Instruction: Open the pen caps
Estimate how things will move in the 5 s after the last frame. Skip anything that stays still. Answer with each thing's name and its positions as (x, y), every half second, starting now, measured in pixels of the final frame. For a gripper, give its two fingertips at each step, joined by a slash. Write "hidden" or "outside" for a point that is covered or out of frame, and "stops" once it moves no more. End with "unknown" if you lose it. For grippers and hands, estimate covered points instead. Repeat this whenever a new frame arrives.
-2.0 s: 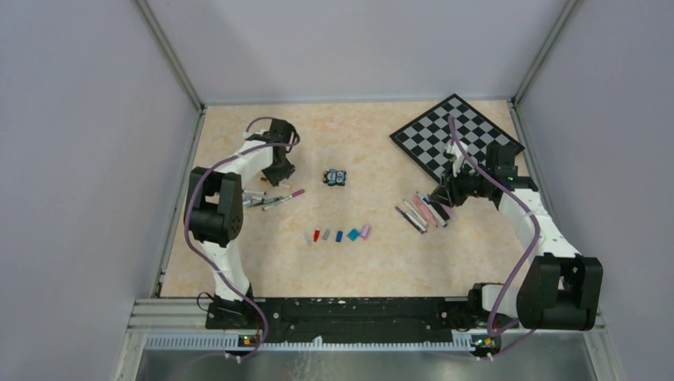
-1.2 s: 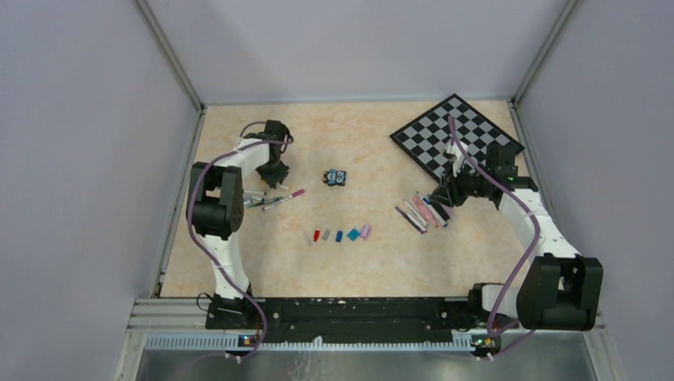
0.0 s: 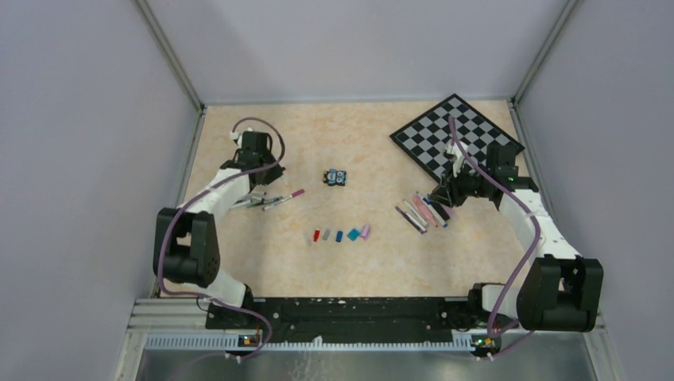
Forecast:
yellow pen cap: hidden (316, 165) (361, 180) (380, 183) (396, 186) (396, 188) (394, 193) (393, 196) (393, 197) stops
white pen with yellow tip: (279, 175) (321, 181) (364, 200) (383, 202) (398, 204) (399, 207) (398, 210) (397, 213) stops
robot's left gripper: (280, 173)/(280, 173) (325, 186)/(325, 186) (364, 197)/(364, 197) (386, 200)/(386, 200) (399, 202)/(399, 202) (400, 201)/(400, 201) (376, 182)/(390, 196) (387, 181)/(394, 192) (396, 193)/(398, 197) (398, 196)/(398, 196) (401, 201)/(401, 201)
robot's right gripper: (429, 196)/(432, 192) (418, 212)/(421, 203) (409, 220)/(410, 206) (399, 222)/(399, 209) (393, 221)/(393, 210) (392, 215)/(392, 214) (393, 220)/(393, 220) (392, 227)/(392, 226) (391, 226)/(391, 225) (392, 227)/(391, 220) (392, 224)/(391, 218)

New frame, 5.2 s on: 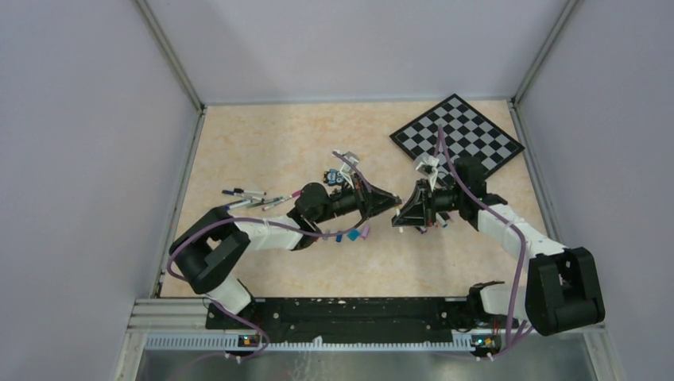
yellow pen cap: (397, 200) (375, 193) (353, 186) (354, 207) (369, 235) hidden hidden hidden hidden (377, 231) (377, 231)
white pen with yellow tip: (399, 217) (402, 215) (405, 213) (424, 207) (446, 203) (451, 207) stops
robot's left gripper: (400, 198)/(400, 198) (373, 154)/(373, 154) (341, 152)/(341, 152) (351, 204)/(351, 204) (371, 244)/(371, 244) (371, 244)/(371, 244) (376, 245)/(376, 245) (386, 237)/(387, 237) (375, 230)/(381, 232) (369, 223)/(378, 227) (313, 194)/(336, 199)
robot's right gripper: (391, 222)/(391, 221) (385, 221)/(385, 220) (390, 219)/(390, 218) (419, 206)/(419, 205) (448, 201)/(448, 201) (453, 206)/(456, 204) (453, 205)/(457, 203) (450, 198)/(454, 195) (448, 198)/(452, 195) (446, 198)/(450, 194) (436, 194)/(441, 189)

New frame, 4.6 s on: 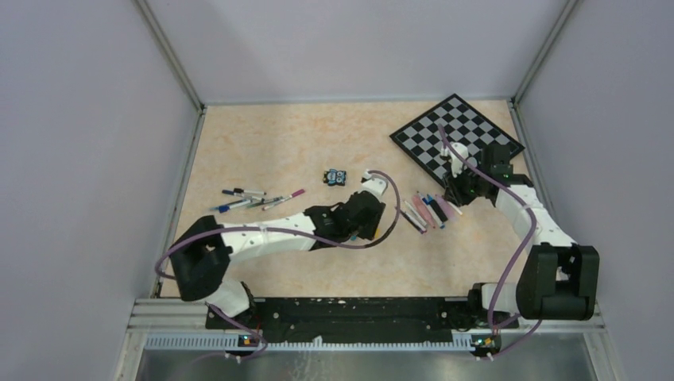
magenta pen cap: (298, 194) hidden hidden (298, 194) (298, 194) hidden hidden hidden hidden (356, 205) (373, 191)
white pen with magenta tip: (280, 201) hidden hidden (280, 201) (280, 201) (281, 205) (284, 211) (288, 213) (298, 215) (345, 226) (377, 214)
robot's left gripper: (365, 220)/(376, 225) (309, 192)/(332, 197) (286, 180)/(310, 192) (288, 186)/(298, 194) (289, 195)/(293, 198) (291, 197)/(291, 197) (290, 204)/(294, 206) (291, 209)/(292, 209) (292, 203)/(292, 203) (344, 219)/(344, 219) (378, 209)/(378, 209)
robot's right gripper: (445, 197)/(449, 193) (435, 196)/(439, 191) (431, 201)/(435, 195) (431, 200)/(435, 194) (431, 200)/(435, 194) (431, 200)/(435, 194) (431, 200)/(435, 194) (431, 200)/(435, 194) (429, 201)/(433, 194) (413, 223)/(416, 207) (400, 224)/(400, 212)

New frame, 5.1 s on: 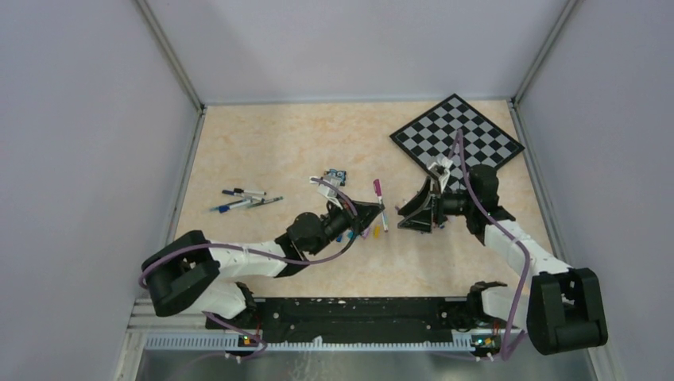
magenta pen cap: (377, 187) (386, 185) (388, 190) (387, 197) (384, 198) (384, 201) (358, 166) (344, 164) (354, 206) (363, 235) (361, 241)
white pen with magenta tip: (382, 211) (393, 208) (395, 212) (396, 219) (394, 221) (393, 223) (388, 222) (401, 208) (432, 195) (453, 203) (461, 207)
robot's left gripper: (383, 205)/(383, 205) (395, 203)/(395, 203) (384, 200)/(398, 207) (370, 194)/(378, 205) (385, 198)/(391, 206) (390, 198)/(392, 200) (383, 191)/(383, 191) (332, 133)/(332, 133) (358, 208)/(358, 208) (365, 232)/(365, 232) (364, 235)/(364, 235)
robot's right gripper: (397, 224)/(397, 213) (391, 218)/(392, 213) (391, 219)/(391, 219) (392, 227)/(392, 227) (391, 230)/(391, 230) (390, 232)/(390, 232) (388, 228)/(387, 227) (388, 230)/(388, 229) (439, 202)/(440, 202) (461, 209)/(461, 208) (462, 210)/(465, 207)

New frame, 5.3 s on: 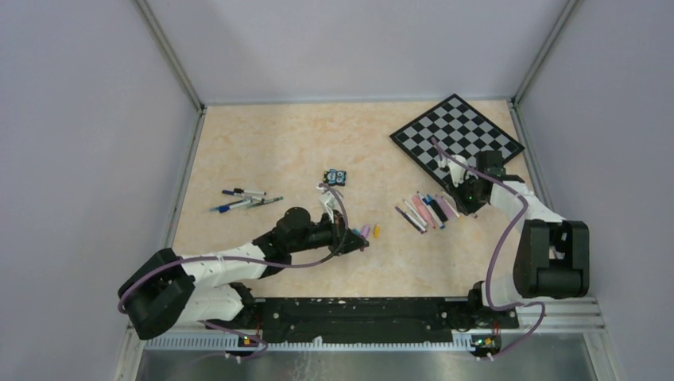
magenta pen cap: (363, 245) hidden hidden hidden (382, 236) stops
robot's left gripper: (368, 242)/(368, 242) (392, 237)/(392, 237) (389, 234)/(390, 234) (381, 232)/(387, 235) (356, 216)/(373, 225) (293, 200)/(320, 198) (266, 194)/(288, 180) (260, 184)/(267, 176) (254, 191)/(260, 184) (253, 192)/(258, 187) (253, 195)/(258, 189)
robot's right gripper: (459, 209)/(463, 206) (449, 203)/(453, 200) (448, 202)/(452, 198) stops

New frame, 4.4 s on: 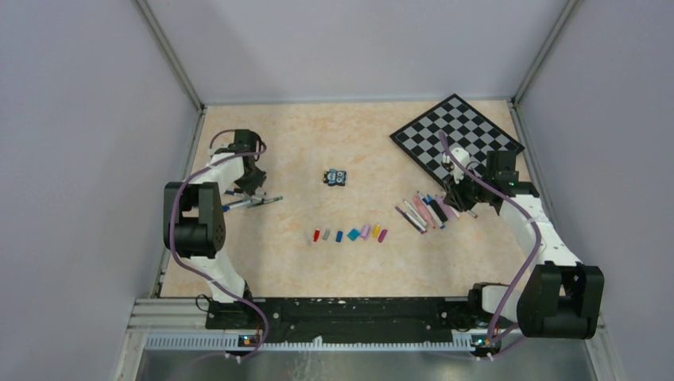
white pen with black cap: (250, 192) (250, 191) (250, 189) (249, 188) (255, 184) (303, 193) (353, 202) (387, 204) (393, 203) (395, 204) (396, 210)
robot's left gripper: (253, 192)/(258, 187) (253, 194)/(257, 189) (249, 192)/(253, 188) (250, 189)/(251, 189) (256, 184)/(256, 184) (289, 181)/(289, 181) (358, 199)/(358, 199) (388, 205)/(388, 205) (395, 204)/(395, 204) (397, 205)/(397, 205) (378, 193)/(391, 207)
robot's right gripper: (445, 200)/(448, 197) (445, 200)/(449, 197) (445, 200)/(449, 197) (445, 200)/(449, 196) (445, 200)/(449, 196) (435, 199)/(438, 194) (411, 214)/(413, 204) (395, 221)/(396, 211) (390, 221)/(390, 216) (390, 219)/(390, 218) (391, 224)/(391, 223)

